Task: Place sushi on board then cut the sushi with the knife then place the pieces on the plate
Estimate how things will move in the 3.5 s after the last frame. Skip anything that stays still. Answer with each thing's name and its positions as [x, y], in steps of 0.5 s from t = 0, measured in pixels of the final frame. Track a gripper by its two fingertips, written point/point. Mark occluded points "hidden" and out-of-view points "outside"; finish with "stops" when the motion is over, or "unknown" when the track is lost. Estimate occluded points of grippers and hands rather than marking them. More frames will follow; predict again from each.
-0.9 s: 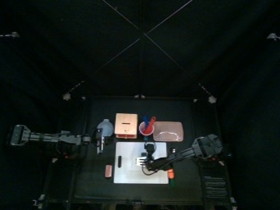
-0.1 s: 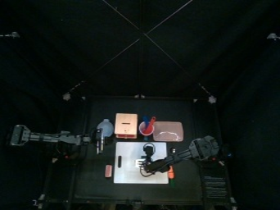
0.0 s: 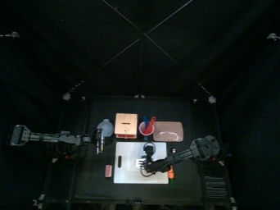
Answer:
robot's left gripper: [115, 141]/[115, 141] [115, 141]/[115, 141] [115, 140]/[115, 140] [115, 138]/[115, 138] [115, 135]/[115, 135] stops
robot's right gripper: [143, 162]/[151, 163] [142, 160]/[151, 159] [151, 143]/[159, 139] [160, 122]/[166, 116] [159, 117]/[163, 111] [153, 117]/[157, 111] [152, 121]/[155, 115] [153, 124]/[155, 118]

